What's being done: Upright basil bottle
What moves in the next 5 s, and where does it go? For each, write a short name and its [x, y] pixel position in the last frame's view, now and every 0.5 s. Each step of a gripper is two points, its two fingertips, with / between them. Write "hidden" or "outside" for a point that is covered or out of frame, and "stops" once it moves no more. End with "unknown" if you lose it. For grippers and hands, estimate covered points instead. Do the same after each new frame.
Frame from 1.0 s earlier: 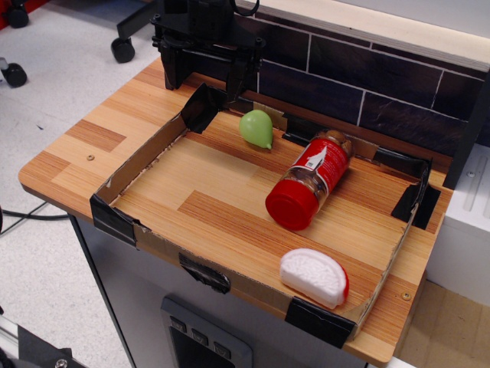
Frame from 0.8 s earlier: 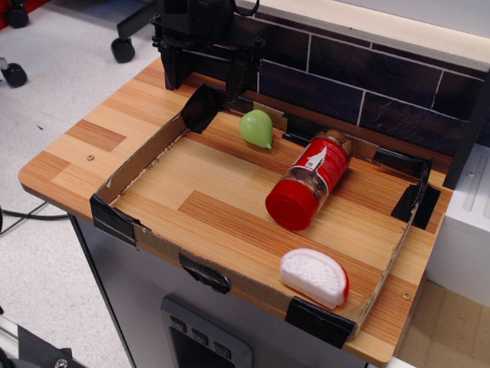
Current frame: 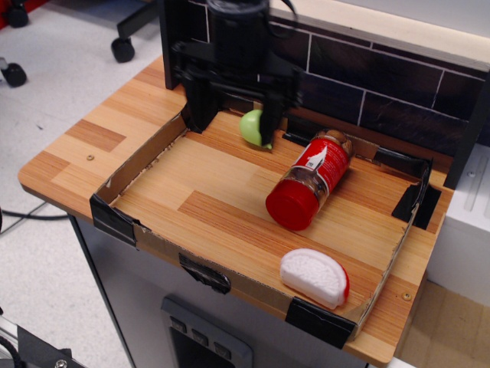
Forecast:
basil bottle with red cap: [311, 179] [311, 179] [311, 179] [311, 180] [313, 180] [303, 151] [293, 123] [285, 145] [277, 167] [275, 159] [277, 160]
black robot gripper: [199, 127]/[266, 145] [234, 173]/[297, 194] [259, 202]/[318, 228] [259, 214]/[317, 240] [262, 215]/[315, 241] [252, 172]/[315, 194] [248, 127]/[317, 143] [246, 140]/[314, 157] [243, 156]/[309, 173] [238, 140]/[310, 159] [240, 74]/[319, 92]

